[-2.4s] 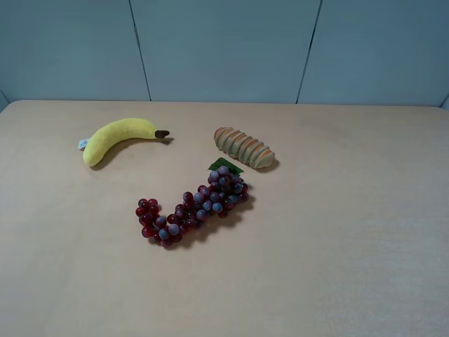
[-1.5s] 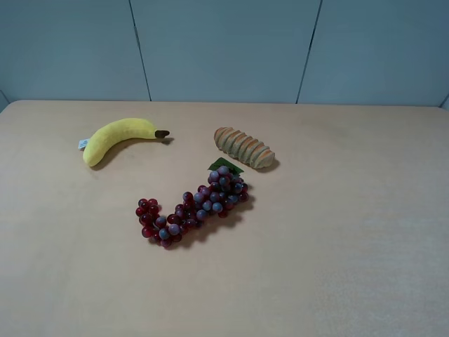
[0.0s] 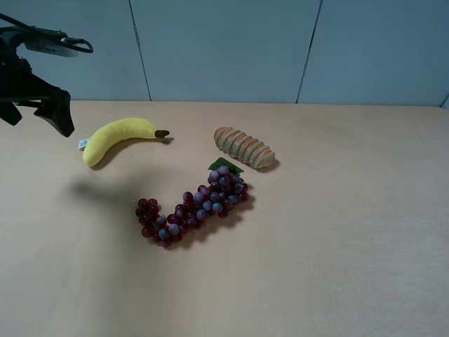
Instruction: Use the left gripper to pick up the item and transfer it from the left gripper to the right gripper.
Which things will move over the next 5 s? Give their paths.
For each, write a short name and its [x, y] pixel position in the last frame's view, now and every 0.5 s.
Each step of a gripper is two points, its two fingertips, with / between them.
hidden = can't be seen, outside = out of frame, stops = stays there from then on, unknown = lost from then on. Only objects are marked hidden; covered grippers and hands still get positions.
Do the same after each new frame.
yellow plush banana: [121, 136] [121, 136] [121, 136] [121, 136] [121, 137] [123, 120] [124, 98] [126, 76] [179, 97] [228, 118] [240, 126]
left gripper: [14, 125]/[68, 136] [43, 131]/[90, 143] [72, 136]/[111, 149] [82, 145]/[117, 159] [86, 149]/[115, 162] [86, 133]/[111, 145] [85, 112]/[107, 124] [83, 91]/[103, 103] [132, 107]/[148, 119] [178, 123]/[191, 136] [189, 129]/[202, 142]

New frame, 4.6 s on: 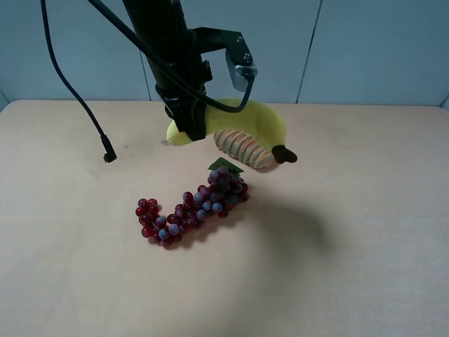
yellow plush banana: [235, 123] [242, 127] [245, 127] [249, 125] [252, 125] [252, 124] [251, 124] [251, 123] [251, 121] stops
left gripper: [184, 127]/[198, 140] [191, 130]/[204, 143] [193, 131]/[206, 143] [197, 131]/[211, 143] [200, 131]/[214, 143] [198, 131]/[218, 148] [195, 131]/[223, 154] [180, 114]/[209, 137] [123, 46]/[154, 69] [89, 3]/[119, 27] outside
right gripper: outside [443, 145]/[448, 105] [337, 152]/[378, 108] [258, 137]/[303, 98] [242, 146]/[283, 110] [250, 151]/[272, 119] [260, 156]/[262, 127] [264, 157]/[257, 130] [263, 155]/[256, 129] stops

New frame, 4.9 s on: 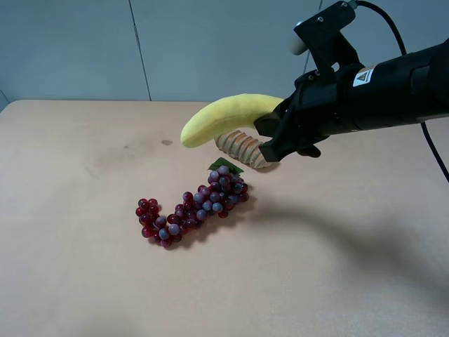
yellow plush banana: [250, 118] [250, 116] [249, 114] [247, 110] [285, 113] [333, 117] [350, 133] [353, 158] [352, 172] stops
right gripper: [262, 153]/[256, 126] [261, 150]/[255, 124] [260, 148]/[255, 122] [258, 141]/[255, 119] [296, 136]/[291, 116] [344, 132]/[336, 113] [360, 143]/[349, 126] [347, 149]/[346, 131] [343, 136]/[351, 115] outside outside

